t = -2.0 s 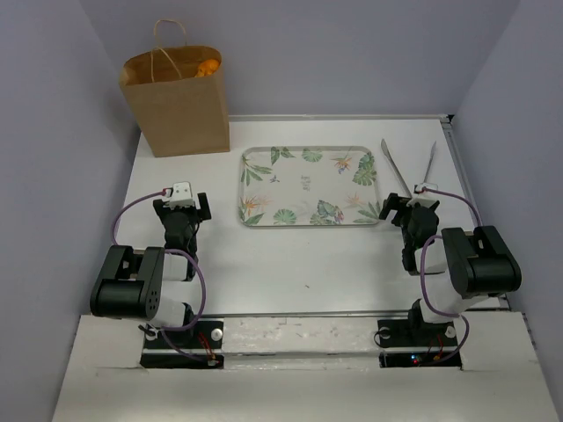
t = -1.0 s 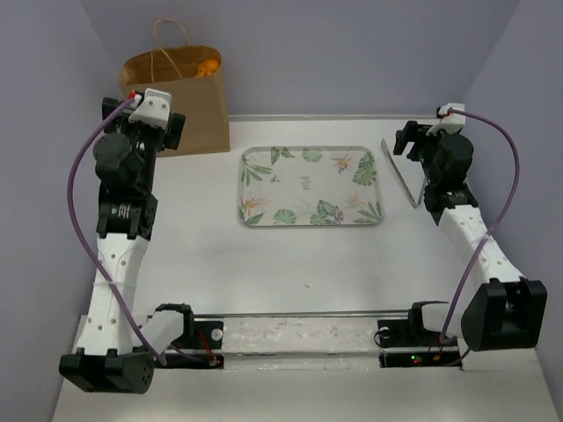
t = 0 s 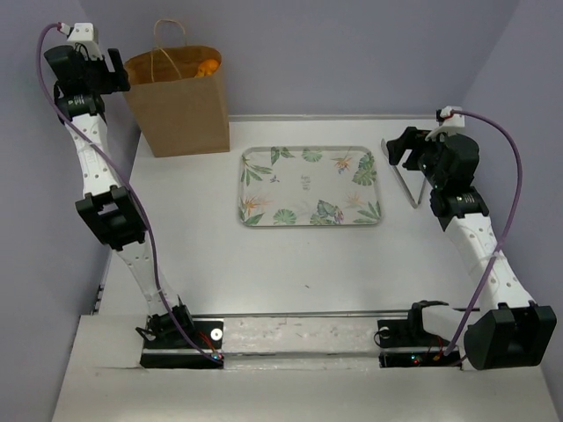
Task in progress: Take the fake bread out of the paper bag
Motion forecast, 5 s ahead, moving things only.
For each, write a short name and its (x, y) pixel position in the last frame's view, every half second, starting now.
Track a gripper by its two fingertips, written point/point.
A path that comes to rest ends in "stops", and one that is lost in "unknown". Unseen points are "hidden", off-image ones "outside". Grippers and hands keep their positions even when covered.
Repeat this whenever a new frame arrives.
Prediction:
brown paper bag: (178, 103) (178, 103) (181, 108) (181, 131) (184, 149) (181, 149) (179, 149) (179, 149) (178, 151) (182, 154) (183, 156)
large speckled bread loaf: (195, 95) (195, 95) (193, 96) (182, 112) (178, 129) (177, 129) (177, 129) (177, 129) (176, 131) (181, 136) (182, 137)
slim baguette: hidden hidden hidden (190, 115) (191, 130) (190, 129) (190, 129) (190, 129) (191, 130) (200, 133) (203, 134)
ridged bread roll: (194, 97) (194, 97) (190, 97) (179, 111) (180, 130) (178, 131) (178, 131) (178, 131) (180, 134) (192, 142) (196, 145)
robot's left gripper: (97, 74)/(127, 73) (111, 78)/(131, 75) (133, 86)/(133, 86) (145, 125)/(145, 125) (156, 152)/(165, 151) (105, 142)/(138, 135) (108, 101)/(139, 103) (111, 114)/(141, 118) (135, 119)/(135, 119) (149, 130)/(149, 130) (154, 128)/(154, 128)
robot's right gripper: (388, 142)/(411, 143) (388, 144)/(411, 146) (390, 152)/(418, 157) (394, 176)/(423, 179) (388, 172)/(416, 175) (382, 170)/(410, 172) (380, 180)/(407, 182) (381, 180)/(409, 183) (392, 185)/(422, 187) (416, 203)/(446, 208) (403, 204)/(431, 206)

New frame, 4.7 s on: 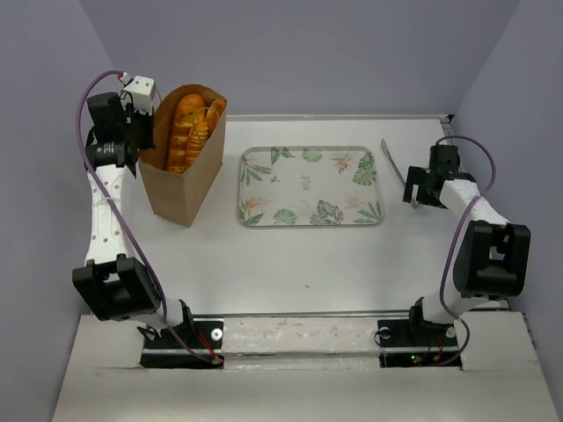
brown paper bag: (183, 156) (183, 156) (184, 156) (185, 156) (187, 156) (189, 156) (199, 159) (210, 164) stops
metal tongs: (412, 173) (412, 173) (412, 173) (412, 173) (417, 167) (412, 148) (356, 140) (305, 134) (285, 147) (279, 146) (277, 142)
large speckled bread loaf: (182, 137) (182, 137) (182, 137) (184, 138) (186, 139) (189, 139) (200, 143) (213, 150) (216, 152) stops
slim baguette: (202, 134) (203, 134) (203, 134) (206, 135) (208, 137) (211, 139) (223, 147) (235, 157) stops
ridged bread roll: (196, 145) (196, 145) (196, 145) (198, 147) (199, 151) (202, 152) (211, 159) (220, 168) (223, 171) stops
robot's left gripper: (150, 129)/(150, 129) (155, 128)/(155, 128) (153, 128)/(153, 128) (151, 128)/(151, 128) (152, 126)/(152, 126) (160, 126)/(160, 126) (176, 131)/(176, 131) (197, 140)/(197, 140) (201, 143)/(201, 143) stops
robot's right gripper: (413, 202)/(442, 206) (402, 204)/(429, 206) (402, 186)/(428, 188) (403, 182)/(427, 184) (409, 182)/(430, 183) (415, 157)/(434, 160) (347, 135)/(364, 130) (304, 152)/(318, 140) (291, 163)/(303, 150) (283, 159)/(295, 147) (284, 153)/(297, 141)

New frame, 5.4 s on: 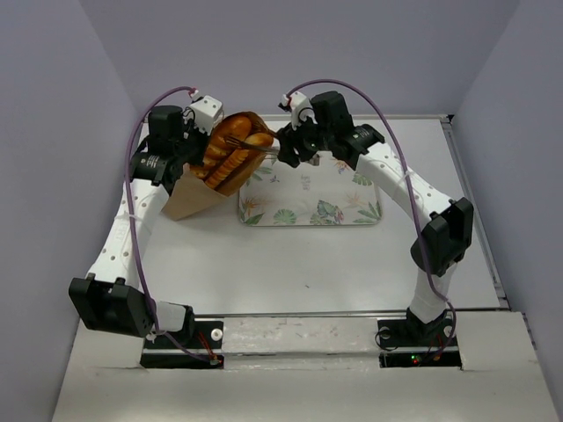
brown paper bag: (212, 168) (212, 167) (201, 163) (192, 163) (192, 164) (193, 164) (193, 164) (192, 163) (191, 162) (183, 152) (186, 147)
metal tongs: (274, 146) (271, 143) (286, 137) (293, 142) (303, 158) (295, 158) (288, 161) (290, 156) (323, 124) (379, 107) (375, 120)
large speckled bread loaf: (218, 151) (218, 149) (221, 136) (223, 152) (223, 155) (226, 152) (226, 154) (228, 149) (253, 106) (330, 77) (325, 100)
slim baguette: (239, 156) (238, 155) (229, 150) (223, 159) (223, 161) (223, 160) (222, 160) (221, 157) (220, 142) (212, 143) (206, 135)
ridged bread roll: (227, 169) (226, 168) (225, 160) (224, 171) (225, 173) (226, 171) (226, 172) (226, 171) (223, 160) (214, 158) (212, 148)
robot's left gripper: (205, 145)/(205, 145) (205, 145)/(205, 145) (196, 136)/(196, 136) (197, 135)/(197, 135) (200, 135)/(200, 135) (201, 135)/(201, 135) (202, 136)/(202, 136) (199, 135)/(199, 135) (192, 129)/(192, 129) (178, 126)/(178, 126) (169, 118)/(169, 118)
robot's right gripper: (278, 158)/(290, 146) (278, 154)/(284, 149) (289, 148)/(297, 143) (298, 148)/(303, 145) (308, 165)/(319, 161) (298, 170)/(310, 162) (291, 172)/(302, 166) (295, 168)/(296, 167) (327, 136)/(332, 136) (380, 120)/(386, 122) (378, 129)/(384, 131)

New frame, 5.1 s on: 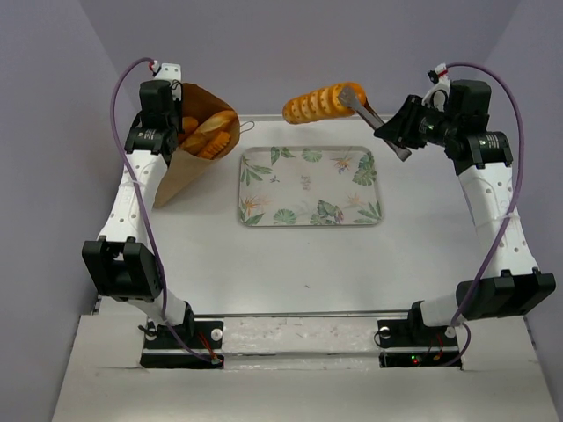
brown paper bag: (186, 147) (185, 147) (185, 147) (185, 147) (186, 148) (187, 152) (185, 161) (181, 169) (179, 173) (178, 174) (176, 178)
metal tongs: (374, 122) (357, 144) (360, 162) (366, 175) (375, 176) (376, 148) (318, 134) (275, 158) (259, 175) (259, 177) (259, 186)
large speckled bread loaf: (324, 103) (300, 133) (298, 152) (301, 165) (305, 168) stops
slim baguette: (206, 134) (205, 134) (205, 134) (205, 135) (207, 137) (211, 142) (211, 153) (211, 166) (211, 173) stops
ridged bread roll: (212, 147) (211, 148) (211, 148) (212, 149) (213, 151) (216, 156) (213, 169) (210, 182) (209, 189) stops
round bread bun: (186, 127) (184, 129) (184, 129) (185, 129) (187, 130) (191, 132) (195, 141) (198, 152) (200, 159) (199, 160) (197, 163)
robot's left gripper: (168, 118)/(168, 118) (165, 118)/(165, 118) (166, 118)/(166, 118) (168, 118)/(168, 118) (169, 118)/(169, 118) (178, 122)/(178, 122) (183, 134)/(183, 134) (187, 149)/(187, 149) (188, 158)/(188, 158) (190, 160)/(190, 160) (192, 163)/(192, 163)
robot's right gripper: (376, 131)/(382, 133) (361, 152)/(366, 155) (358, 172)/(362, 175) (367, 183)/(374, 187) (374, 185)/(388, 190) (378, 156)/(388, 158) (322, 143)/(331, 140) (269, 179)/(275, 169) (268, 183)/(274, 173) (269, 189)/(276, 178) (271, 196)/(277, 187)

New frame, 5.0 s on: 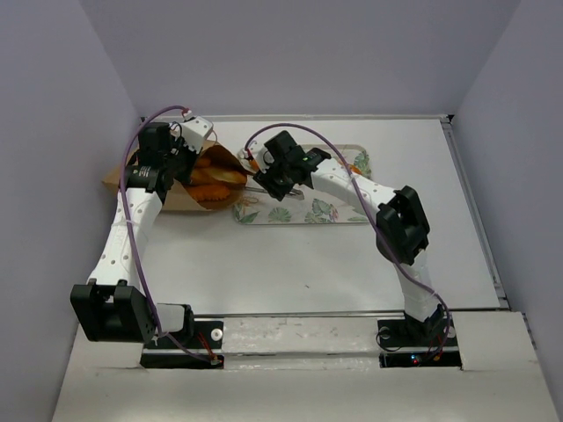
brown paper bag: (176, 178) (174, 177) (174, 169) (167, 165) (165, 165) (163, 164) (163, 162) (163, 162) (166, 167) (170, 175) (170, 177)
metal tongs: (259, 186) (261, 185) (274, 159) (296, 167) (311, 178) (326, 188) (339, 196) (346, 192) (318, 186) (263, 190) (249, 194)
slim baguette: (209, 177) (208, 175) (218, 158) (241, 159) (256, 168) (271, 177) (282, 182) (287, 186) stops
ridged bread roll: (207, 193) (205, 191) (207, 182) (205, 179) (203, 175) (202, 171) (201, 169) (202, 168) (202, 175) (199, 188) (201, 191)
round bread bun: (197, 164) (197, 162) (198, 157) (197, 157) (196, 158) (194, 159) (194, 158) (194, 158) (195, 164) (195, 175) (200, 180)
robot's left gripper: (192, 163)/(192, 163) (189, 161)/(189, 161) (188, 157)/(188, 157) (183, 154)/(183, 154) (179, 150)/(179, 150) (177, 147)/(177, 147) (177, 144)/(177, 144) (178, 144)/(178, 144) (185, 147)/(185, 147) (186, 163)/(186, 163) (187, 174)/(187, 174)
robot's right gripper: (271, 196)/(278, 186) (271, 193)/(274, 189) (283, 163)/(286, 158) (307, 169)/(311, 163) (332, 177)/(337, 172) (330, 188)/(335, 183) (349, 205)/(355, 200) (353, 203)/(363, 197) (329, 168)/(338, 163) (264, 195)/(268, 188) (253, 204)/(258, 196)

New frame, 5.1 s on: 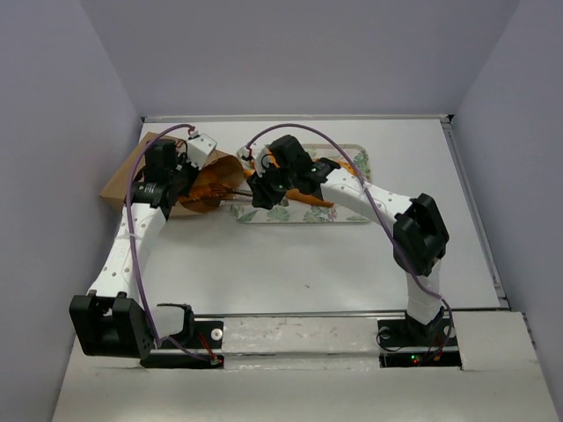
brown paper bag: (170, 177) (169, 177) (167, 178) (167, 177) (168, 176) (169, 175) (165, 173) (161, 171) (158, 169) (154, 166) (152, 164)
metal tongs: (249, 195) (246, 189) (242, 183) (239, 189) (234, 186) (236, 186) (246, 174) (256, 163) (284, 160) (305, 165) (319, 171)
ridged bread roll: (201, 192) (201, 192) (201, 192) (205, 189) (207, 187) (209, 185) (210, 170) (211, 155) (232, 149) (250, 155) (259, 159)
robot's left gripper: (187, 177)/(187, 177) (186, 178)/(186, 178) (186, 178)/(186, 178) (185, 177)/(185, 177) (186, 173)/(186, 173) (188, 175)/(188, 175) (184, 171)/(184, 171) (176, 164)/(176, 164) (173, 159)/(173, 159) (169, 152)/(169, 152) (163, 146)/(163, 146)
robot's right gripper: (253, 205)/(258, 196) (249, 199)/(255, 188) (248, 189)/(255, 178) (249, 203)/(256, 190) (246, 193)/(254, 180) (253, 194)/(257, 186) (255, 190)/(257, 187) (262, 165)/(266, 161) (298, 153)/(303, 151) (311, 167)/(316, 166) (328, 175)/(332, 175)

